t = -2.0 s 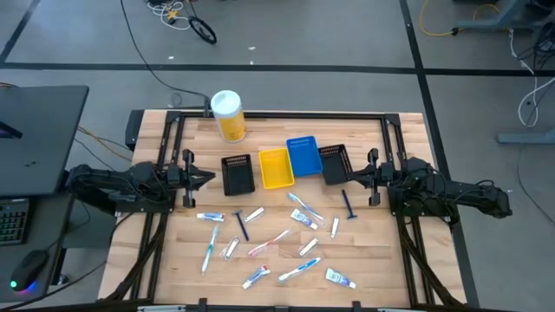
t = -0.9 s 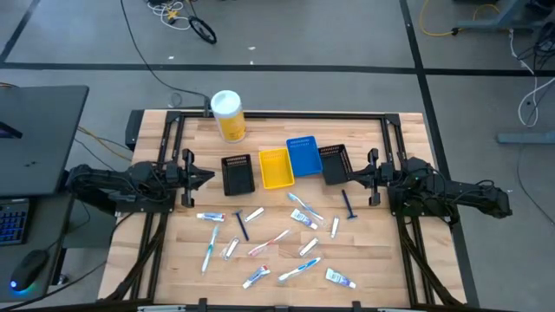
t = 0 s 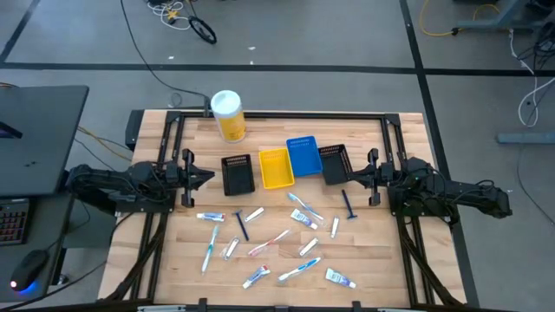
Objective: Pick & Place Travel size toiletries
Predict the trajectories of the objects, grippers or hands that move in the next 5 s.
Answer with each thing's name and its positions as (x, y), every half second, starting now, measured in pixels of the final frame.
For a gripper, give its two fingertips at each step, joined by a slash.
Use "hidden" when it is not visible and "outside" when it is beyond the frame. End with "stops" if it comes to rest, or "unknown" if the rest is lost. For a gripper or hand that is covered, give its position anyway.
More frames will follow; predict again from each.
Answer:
robot's right gripper: (347, 175)/(347, 175) (347, 175)/(347, 175) (347, 175)/(347, 175) (347, 175)/(347, 175) (347, 175)/(347, 175) (347, 170)/(347, 170) (352, 158)/(352, 158) (354, 154)/(355, 151) (349, 155)/(351, 148) (350, 154)/(352, 148) (347, 160)/(350, 150)

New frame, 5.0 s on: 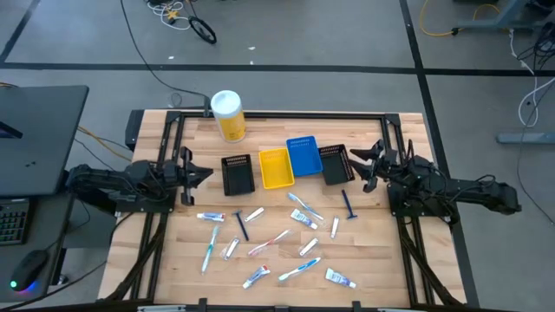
small white and blue toothpaste tube: (211, 217) (211, 217) (211, 217) (211, 217) (211, 217) (211, 217) (211, 217) (213, 215) (219, 211) (224, 209) (231, 189)
robot's left gripper: (212, 170)/(213, 171) (204, 162)/(204, 164) (212, 161)/(213, 169) (213, 185)/(214, 194) (206, 203)/(208, 211) (202, 206)/(202, 217) (199, 212)/(199, 222) (200, 213)/(200, 220) (206, 213)/(206, 217) (212, 210)/(212, 214) (215, 189)/(215, 193)

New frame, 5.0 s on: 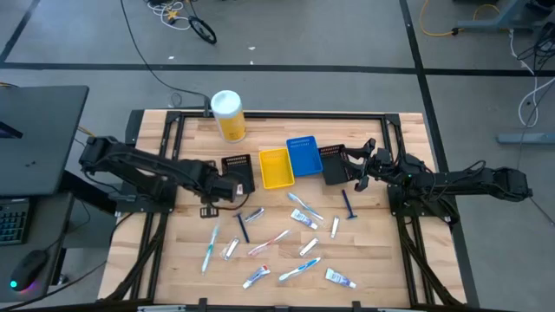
small white and blue toothpaste tube: (231, 189) (233, 181) (236, 172) stops
robot's left gripper: (215, 189)/(215, 193) (222, 167)/(223, 172) (224, 170)/(224, 174) (227, 167)/(227, 173) (228, 167)/(228, 178) (221, 159)/(225, 170) (236, 179)/(239, 190) (245, 205)/(243, 217) (247, 221)/(243, 233) stops
robot's right gripper: (339, 159)/(341, 149) (339, 159)/(341, 149) (339, 159)/(341, 149) (338, 159)/(341, 149) (337, 163)/(339, 153) (319, 169)/(321, 159) (303, 194)/(304, 183) (302, 188)/(305, 177) stops

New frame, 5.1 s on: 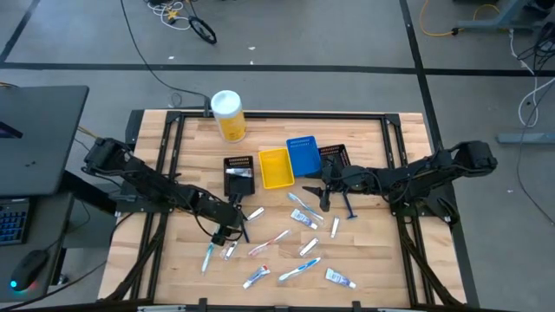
dark blue disposable razor: (242, 227) (242, 227) (242, 227) (244, 224) (251, 219) (257, 218) (276, 192) (273, 167) (274, 165) (277, 167) (278, 171)
robot's left gripper: (247, 221)/(243, 232) (245, 223)/(241, 232) (243, 225)/(239, 232) (248, 225)/(244, 232) (247, 226)/(244, 231) (258, 222)/(257, 225) (276, 193)/(276, 195) (275, 168)/(273, 170) (274, 167)/(273, 170) (281, 166)/(279, 168) (277, 170)/(274, 173)
robot's right gripper: (302, 187)/(304, 177) (302, 187)/(304, 177) (302, 187)/(304, 177) (302, 187)/(304, 176) (302, 187)/(304, 176) (301, 190)/(303, 179) (301, 189)/(302, 178) (302, 178)/(305, 167) stops

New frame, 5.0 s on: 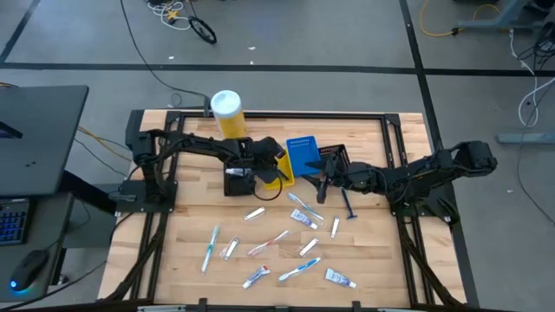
small white wrapped packet: (335, 227) (335, 227) (335, 227) (335, 227) (335, 227) hidden hidden hidden hidden hidden (313, 160)
robot's left gripper: (277, 170)/(274, 173) (282, 164)/(277, 169) (279, 150)/(277, 157) (260, 152)/(259, 159) (257, 164)/(257, 171) stops
robot's right gripper: (300, 175)/(304, 164) (299, 187)/(300, 176) (303, 208)/(304, 196) (308, 214)/(309, 202) (338, 233)/(335, 222) (341, 228)/(335, 218) (340, 230)/(334, 220) (337, 230)/(336, 226) (321, 229)/(320, 225) (311, 180)/(313, 176) (313, 152)/(315, 149)

